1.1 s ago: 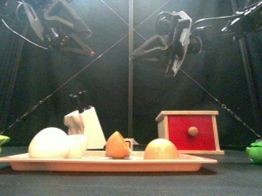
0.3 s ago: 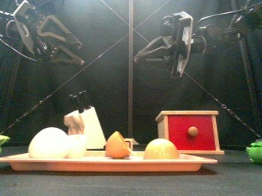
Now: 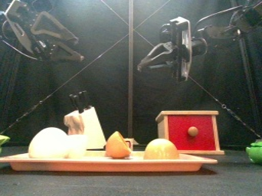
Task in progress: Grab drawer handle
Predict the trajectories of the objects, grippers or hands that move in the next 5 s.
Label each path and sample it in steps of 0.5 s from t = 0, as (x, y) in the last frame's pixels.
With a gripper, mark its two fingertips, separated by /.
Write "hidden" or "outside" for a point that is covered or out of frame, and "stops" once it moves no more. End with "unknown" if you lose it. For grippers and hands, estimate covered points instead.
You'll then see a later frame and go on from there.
left gripper: (77, 41)/(83, 59) (73, 39)/(81, 56) (70, 43)/(79, 58) (87, 45)/(90, 60) (118, 59)/(112, 70) (140, 85)/(132, 86) (159, 102)/(151, 101) (165, 110)/(160, 109) (166, 112)/(162, 111) stops
right gripper: (138, 68)/(140, 70) (147, 74)/(149, 76) (165, 82)/(168, 84) (184, 97)/(187, 99) (193, 102)/(197, 103) (199, 104)/(202, 105) (202, 110)/(206, 112) (196, 114)/(202, 116) (190, 119)/(202, 123) (187, 123)/(203, 129) (187, 129)/(202, 132)

